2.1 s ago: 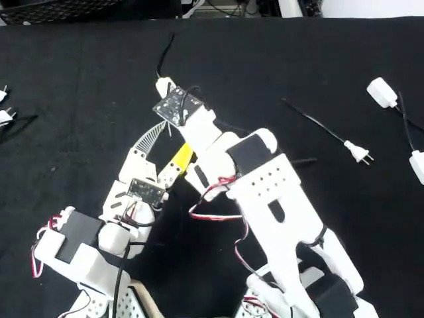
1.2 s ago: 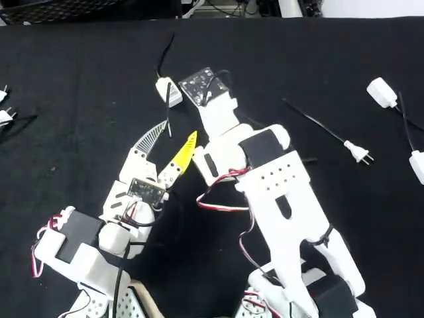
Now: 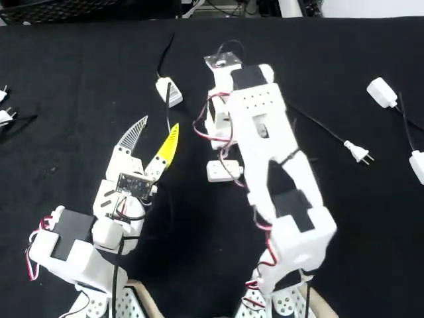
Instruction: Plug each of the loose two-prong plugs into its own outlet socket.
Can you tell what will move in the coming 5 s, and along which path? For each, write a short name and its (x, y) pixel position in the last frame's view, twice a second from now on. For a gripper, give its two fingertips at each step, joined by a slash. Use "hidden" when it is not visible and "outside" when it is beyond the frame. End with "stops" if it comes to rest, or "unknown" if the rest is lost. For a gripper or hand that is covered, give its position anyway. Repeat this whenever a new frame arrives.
right gripper: (223, 149)/(235, 147) (219, 158)/(231, 156) (220, 163)/(231, 161) (220, 168)/(232, 166) (222, 167)/(234, 165) (222, 165)/(234, 163) (221, 164)/(233, 162) (220, 164)/(232, 162) (219, 165)/(231, 163) (219, 168)/(231, 166) (221, 170)/(233, 168)

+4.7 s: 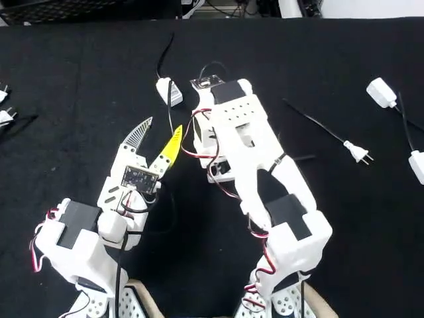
right gripper: (219, 169)/(231, 167) (222, 170)/(234, 168) (222, 167)/(234, 165) (220, 168)/(232, 166) (221, 170)/(233, 168) (217, 169)/(229, 166) (209, 167)/(220, 162) (205, 158)/(216, 153) (203, 151)/(215, 147) (207, 147)/(219, 142) (212, 143)/(223, 139)

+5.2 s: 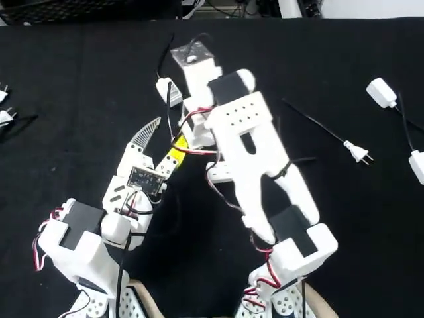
right gripper: (213, 143)/(224, 139) (218, 155)/(229, 152) (221, 166)/(233, 164) (219, 168)/(231, 166) (219, 169)/(231, 167) (220, 169)/(232, 167) (222, 169)/(234, 167) (221, 168)/(233, 166) (219, 172)/(231, 169) (216, 167)/(228, 164) (210, 155)/(222, 152)

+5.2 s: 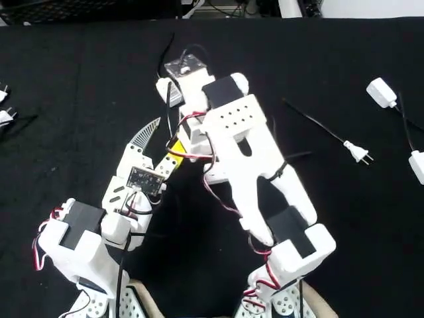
left gripper: (160, 117)/(189, 127) (161, 118)/(190, 127) (162, 118)/(191, 127) (150, 119)/(179, 127) (127, 114)/(158, 119) (127, 114)/(158, 119) (127, 114)/(158, 119) (131, 114)/(161, 119) (131, 114)/(161, 119) (142, 120)/(172, 127) (150, 125)/(179, 134)
right gripper: (207, 150)/(219, 146) (210, 147)/(221, 143) (213, 144)/(224, 140) (215, 144)/(226, 140) (211, 149)/(222, 145) (199, 152)/(209, 146) (195, 142)/(206, 136) (197, 140)/(207, 134) (199, 147)/(208, 140) (195, 171)/(204, 162) (194, 166)/(203, 158)

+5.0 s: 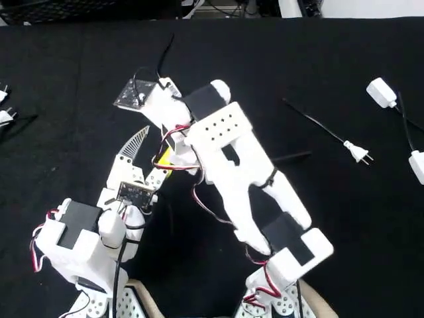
left gripper: (150, 125)/(179, 134) (150, 126)/(179, 134) (147, 127)/(177, 134) (147, 126)/(177, 134) (150, 126)/(179, 134) (138, 127)/(168, 134) (118, 129)/(148, 134) (102, 131)/(132, 133) (101, 131)/(131, 133) (99, 131)/(130, 133) (109, 131)/(139, 134)
right gripper: (194, 166)/(203, 158) (193, 167)/(202, 159) (190, 173)/(198, 164) (189, 173)/(198, 165) (197, 172)/(206, 163) (200, 174)/(209, 165) (201, 179)/(207, 169) (201, 184)/(205, 173) (197, 187)/(202, 176) (194, 190)/(199, 180) (189, 175)/(195, 164)

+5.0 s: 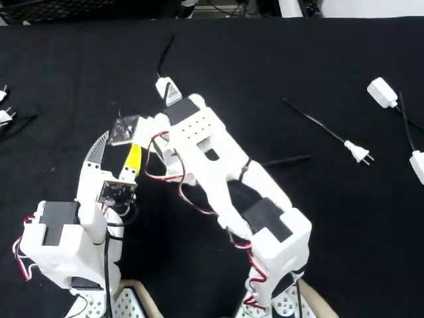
left gripper: (109, 131)/(139, 134) (127, 133)/(158, 140) (153, 135)/(181, 146) (157, 136)/(185, 148) stops
right gripper: (189, 175)/(195, 164) (190, 172)/(195, 161) (198, 160)/(204, 150) (198, 162)/(205, 152) (196, 161)/(203, 151) (194, 160)/(200, 150) (191, 161)/(198, 151) stops

